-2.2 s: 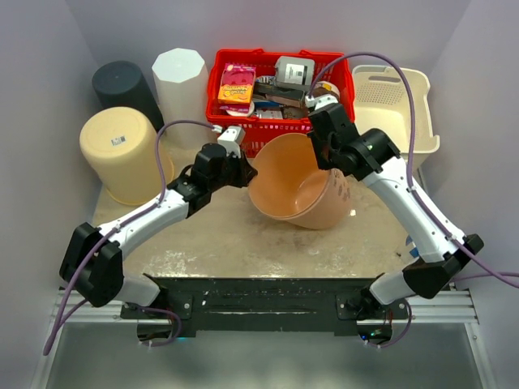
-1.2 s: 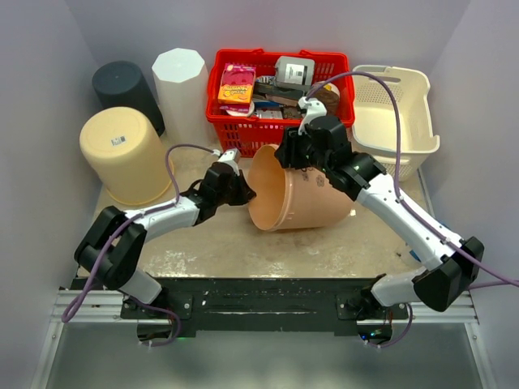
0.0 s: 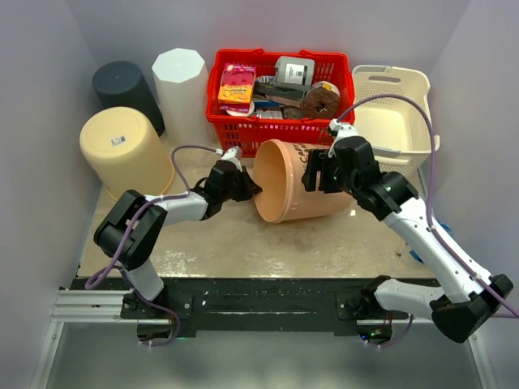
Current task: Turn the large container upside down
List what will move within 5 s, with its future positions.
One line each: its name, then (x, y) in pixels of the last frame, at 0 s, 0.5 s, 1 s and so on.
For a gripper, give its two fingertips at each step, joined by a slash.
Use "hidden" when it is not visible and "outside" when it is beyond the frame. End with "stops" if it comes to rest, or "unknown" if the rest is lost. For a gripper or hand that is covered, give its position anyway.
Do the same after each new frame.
orange plastic bucket: (302, 182) (289, 183) (286, 178) (285, 174) (285, 174) (285, 174) (285, 174) (284, 174) (280, 174) (266, 178) (259, 178)
left gripper: (261, 188)/(258, 193) (253, 197)/(250, 203) (244, 181)/(244, 200) (233, 166)/(236, 195) (222, 142)/(230, 175) (233, 131)/(242, 162) (246, 133)/(253, 159) (249, 149)/(249, 158) (247, 148)/(245, 155) (236, 147)/(233, 152) (229, 145)/(225, 150)
right gripper: (307, 188)/(326, 191) (303, 185)/(321, 188) (299, 186)/(317, 188) (297, 186)/(314, 187) (296, 186)/(314, 186) (296, 186)/(314, 186) (296, 186)/(314, 186) (297, 185)/(315, 186) (303, 181)/(320, 183) (311, 174)/(329, 178) (305, 175)/(324, 179)

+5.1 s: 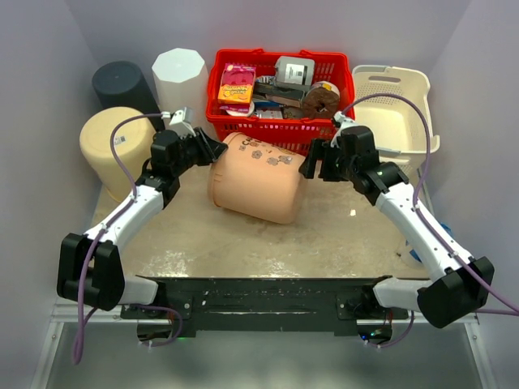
orange plastic bucket: (258, 178) (255, 177) (252, 175) (246, 171) (240, 176) (238, 183) (241, 183) (243, 183) (225, 177) (200, 175) (188, 169)
yellow plastic bucket: (126, 155) (126, 155) (126, 155) (126, 155) (126, 155) (126, 155) (126, 155) (126, 155) (126, 155) (122, 155) (112, 153)
left gripper: (227, 145)/(224, 150) (222, 144)/(219, 149) (214, 143)/(211, 149) (205, 145)/(203, 152) (199, 170)/(197, 176) (197, 190)/(195, 196) (186, 166)/(191, 181) (165, 130)/(182, 159) (163, 129)/(181, 161) (166, 132)/(185, 165) (179, 146)/(196, 174)
right gripper: (303, 175)/(324, 179) (290, 170)/(315, 177) (278, 164)/(307, 171) (264, 154)/(296, 163) (249, 152)/(281, 160) (243, 156)/(275, 164) (256, 164)/(285, 174) (267, 177)/(295, 187) (241, 168)/(271, 181) (217, 159)/(246, 174) (202, 145)/(229, 160)

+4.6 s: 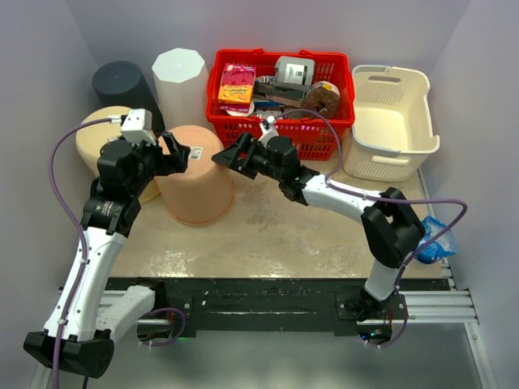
orange plastic bucket: (195, 175) (188, 169) (186, 169) (188, 166) stops
cream perforated basket: (391, 122) (391, 122) (391, 122) (391, 122) (391, 122) (391, 123) (392, 124) (394, 133) (390, 150) (385, 166) (374, 182)
yellow plastic bucket: (121, 155) (112, 153) stops
left gripper: (167, 133)/(186, 166) (180, 146)/(197, 173) (184, 145)/(203, 168) (189, 138)/(208, 160) (191, 133)/(210, 155) (188, 134)/(207, 157) (184, 134)/(205, 157) (183, 135)/(204, 157) (185, 136)/(206, 159) (187, 138)/(209, 162) (187, 139)/(209, 162)
right gripper: (212, 158)/(241, 173) (205, 141)/(232, 155) (223, 122)/(249, 134) (287, 118)/(308, 128) (338, 129)/(354, 136) (345, 140)/(359, 144) (349, 146)/(358, 149) (352, 157)/(359, 161) (350, 178)/(358, 183) (331, 185)/(340, 191) (304, 195)/(315, 202)

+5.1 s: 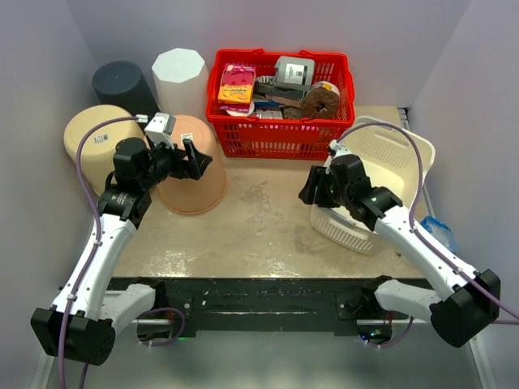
cream perforated basket: (372, 185) (348, 207) (344, 208) (342, 209) (342, 209) (342, 209) (342, 209) (342, 209) (342, 209) (341, 207) (338, 203)
left gripper: (187, 139)/(209, 162) (189, 141)/(213, 163) (212, 148)/(233, 172) (247, 158)/(262, 184) (271, 162)/(281, 191) (284, 155)/(291, 185) (289, 159)/(295, 188) (294, 168)/(299, 196) (291, 177)/(292, 203) (288, 183)/(292, 208) (280, 183)/(287, 208)
right gripper: (300, 197)/(311, 203) (271, 225)/(285, 231) (297, 211)/(317, 222) (334, 202)/(353, 215) (356, 202)/(372, 211) (360, 206)/(376, 216) (361, 206)/(376, 218) (367, 204)/(381, 216) (364, 213)/(376, 224) (362, 216)/(371, 224) (367, 209)/(374, 217)

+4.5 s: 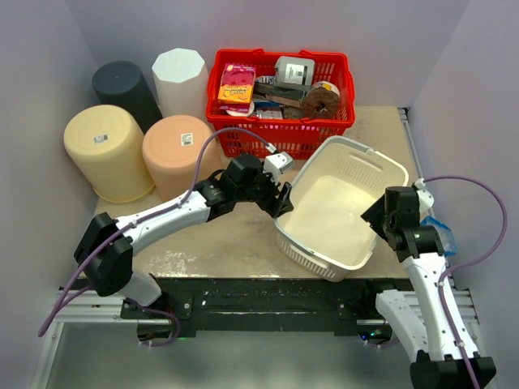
cream perforated basket: (341, 207) (338, 203) (335, 199) (332, 195) (341, 197) (340, 199) (338, 201) (337, 200) (328, 197) (319, 194) (310, 191)
left gripper: (288, 183)/(292, 208) (280, 183)/(287, 208) (272, 184)/(282, 207) (264, 184)/(277, 207) (265, 182)/(280, 205) (274, 184)/(288, 210) (279, 194)/(291, 220) (277, 196)/(290, 222) (275, 197)/(285, 224) (274, 198)/(280, 225) (272, 200)/(275, 227)
right gripper: (362, 216)/(371, 224) (367, 209)/(374, 217) (372, 202)/(377, 211) (377, 195)/(380, 204) (383, 193)/(389, 198) (372, 188)/(380, 192) (354, 190)/(363, 194) (339, 197)/(348, 202) (332, 197)/(341, 203) (326, 197)/(334, 203) (319, 197)/(327, 202)

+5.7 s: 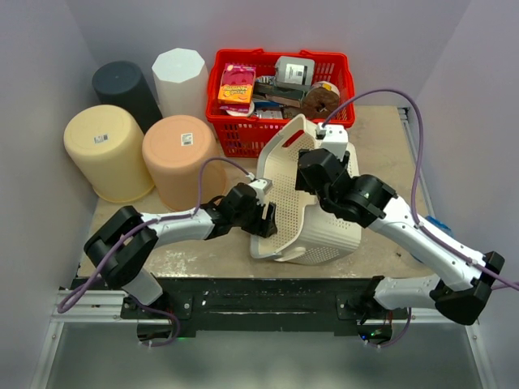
cream perforated basket: (307, 193) (306, 194) (300, 194) (297, 197) (297, 202) (302, 207) (302, 207) (306, 207) stops
left gripper: (272, 203)/(275, 232) (273, 207)/(277, 236) (272, 208)/(272, 237) (264, 203)/(262, 235) (253, 195)/(251, 230) (243, 196)/(240, 231) (249, 218)/(240, 250) (264, 224)/(255, 254) (265, 216)/(258, 248) (257, 199)/(253, 234) (253, 187)/(250, 225)
right gripper: (298, 188)/(311, 193) (292, 190)/(307, 195) (285, 188)/(302, 194) (278, 189)/(296, 195) (276, 192)/(294, 198) (282, 197)/(300, 203) (283, 198)/(301, 203) (285, 199)/(302, 204) stops

